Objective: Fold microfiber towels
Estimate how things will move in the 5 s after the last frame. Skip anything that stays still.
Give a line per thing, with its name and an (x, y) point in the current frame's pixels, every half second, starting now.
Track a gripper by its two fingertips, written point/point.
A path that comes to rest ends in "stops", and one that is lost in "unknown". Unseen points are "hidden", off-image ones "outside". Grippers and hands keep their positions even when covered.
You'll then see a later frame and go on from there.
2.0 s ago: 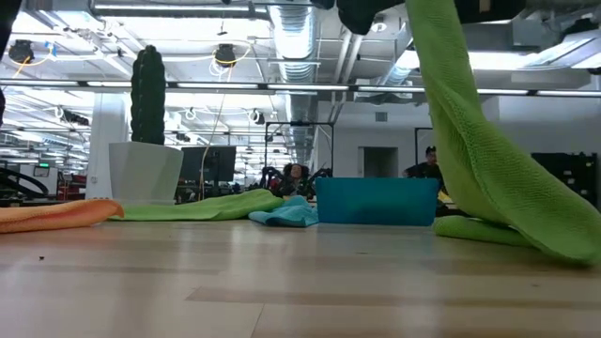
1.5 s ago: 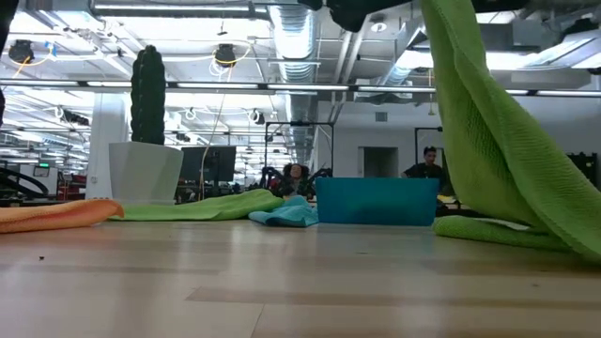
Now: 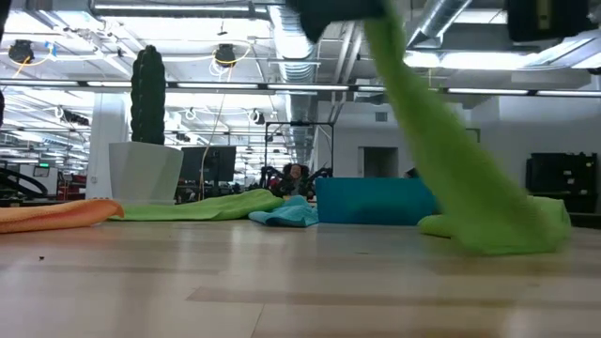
green microfiber towel: (471, 171) (418, 195) (413, 199) (407, 172) (401, 145) (394, 117) (365, 107) (334, 96) (319, 86) (308, 86) (305, 95)
robot's left gripper: (385, 11)/(385, 11) (342, 73)/(343, 73) (330, 85)/(330, 85) (326, 88)/(327, 88) (326, 87)/(326, 87) (277, 7)/(277, 7) outside outside outside outside outside
robot's right gripper: outside/(508, 14) (448, 75)/(452, 94) (415, 202)/(420, 211) (394, 249)/(401, 247) (429, 261)/(430, 261) outside (433, 4)/(433, 4) outside outside outside outside

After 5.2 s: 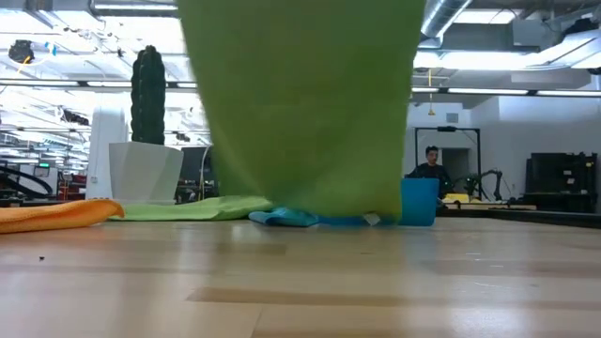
green microfiber towel: (304, 99) (278, 131) (295, 171) (290, 197) (300, 201) (309, 206) (310, 213) (299, 224) (289, 234) (281, 234) (274, 230)
robot's left gripper: outside outside (96, 117)/(95, 116) (168, 135)/(168, 135) (133, 118)/(132, 117) (147, 130)/(147, 130) (144, 184)/(144, 184) (169, 183)/(169, 183) (187, 183)/(187, 183) (202, 163)/(202, 163) (205, 163)/(205, 163)
robot's right gripper: outside outside (524, 28)/(524, 28) (524, 135)/(524, 135) outside (574, 51)/(574, 51) (567, 90)/(567, 91) (505, 106)/(509, 110) (469, 120)/(474, 123) (471, 200)/(485, 200) (469, 226)/(480, 224)

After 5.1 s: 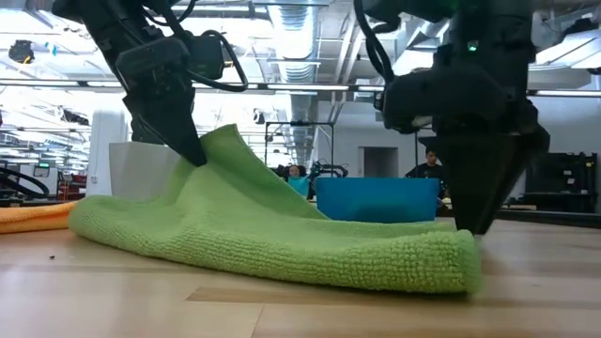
green microfiber towel: (272, 229) (278, 226) (284, 223) (285, 222) (283, 223) (282, 225) (285, 231) (286, 236) (287, 237) (292, 241) (305, 242)
robot's left gripper: (205, 163)/(205, 163) (203, 164)/(203, 164) (206, 165)/(206, 165) (214, 161)/(214, 161) (215, 161)/(215, 160) (214, 161)/(215, 159) (217, 158)/(219, 152) (200, 154)/(199, 152) (177, 187)/(177, 187) (175, 190)/(174, 190) (180, 184)/(180, 183)
robot's right gripper: (470, 239)/(482, 237) (480, 240)/(480, 240) (491, 209)/(491, 208) (462, 205)/(463, 205) (470, 209)/(472, 208) (471, 209)/(475, 208) (454, 180)/(464, 180) (370, 144)/(374, 150) (426, 201)/(428, 203) (479, 299)/(482, 301) (440, 189)/(444, 193)

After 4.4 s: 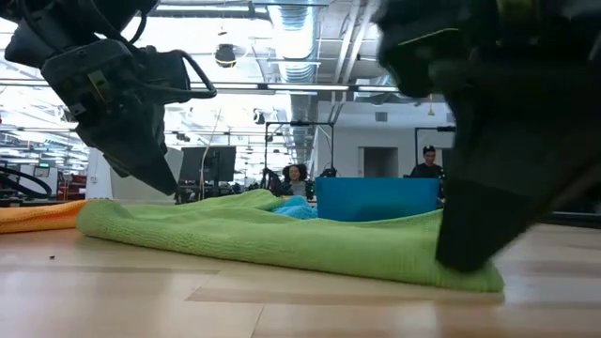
green microfiber towel: (289, 240) (303, 242) (308, 243) (312, 244) (315, 245) (317, 245) (315, 245) (311, 246) stops
robot's left gripper: (175, 190)/(175, 190) (177, 187)/(177, 187) (164, 217)/(163, 217) (152, 237)/(152, 237) (164, 207)/(164, 206) (115, 183)/(115, 182) (69, 235)/(69, 235) (36, 244)/(36, 244) (102, 144)/(102, 144) (186, 158)/(186, 158) (208, 225)/(208, 225)
robot's right gripper: (454, 281)/(458, 283) (455, 194)/(458, 200) (496, 276)/(499, 277) (493, 250)/(494, 251) (457, 174)/(459, 176) (553, 289)/(554, 290) (558, 292)/(560, 293) (571, 208)/(573, 209) (423, 178)/(424, 178) (442, 242)/(445, 242) (446, 246)/(449, 246)

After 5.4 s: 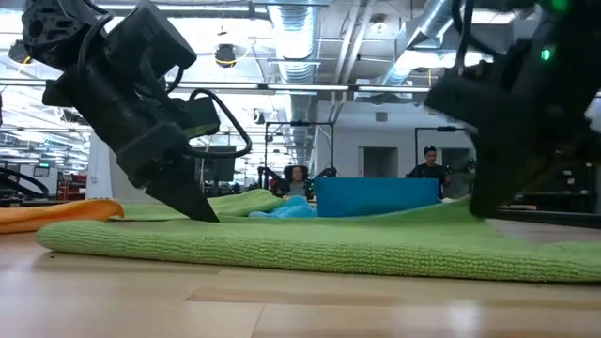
green microfiber towel: (317, 244) (308, 245) (307, 245) (308, 246) (308, 246) (308, 246) (308, 246) (308, 246) (308, 246) (306, 238) (295, 229)
robot's left gripper: (211, 229)/(211, 229) (216, 193)/(216, 193) (194, 181)/(194, 181) (154, 15)/(154, 15) (263, 137)/(263, 137) (386, 114)/(386, 114) (387, 161)/(387, 161) (363, 201)/(363, 201) (351, 265)/(351, 265) (347, 269)/(347, 269) (345, 267)/(345, 267)
robot's right gripper: (474, 218)/(477, 218) (450, 188)/(452, 189) (453, 220)/(456, 220) (470, 97)/(472, 103) (575, 277)/(575, 280) outside outside/(575, 146) outside/(575, 248) outside (519, 202)/(514, 201) (368, 138)/(366, 139)

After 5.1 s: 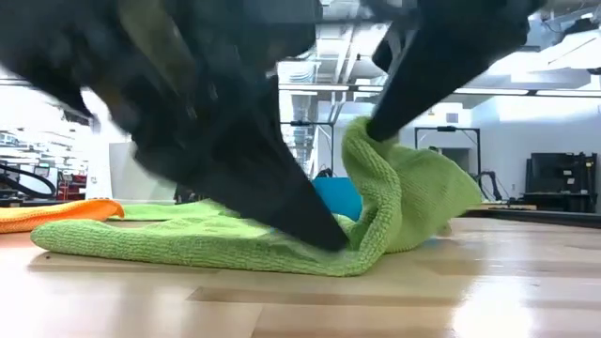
green microfiber towel: (293, 227) (297, 230) (299, 230) (299, 230) (296, 228) (293, 226) (289, 223) (282, 224) (274, 225) (267, 231) (263, 235)
robot's left gripper: (342, 247)/(342, 247) (373, 206)/(373, 206) (390, 232)/(390, 232) (394, 234)/(394, 234) (386, 242)/(386, 242) (371, 198)/(371, 198) (287, 169)/(287, 169) (250, 235)/(250, 235) (253, 244)/(253, 244) (257, 241)/(257, 241) (266, 103)/(266, 103)
robot's right gripper: (373, 144)/(372, 145) (448, 157)/(445, 158) (448, 159)/(445, 160) (452, 163)/(448, 163) (453, 165)/(450, 166) (441, 165)/(438, 165) (404, 151)/(401, 152) (325, 137)/(324, 139) (305, 157)/(304, 159) (294, 207)/(293, 207) (283, 217)/(281, 215)

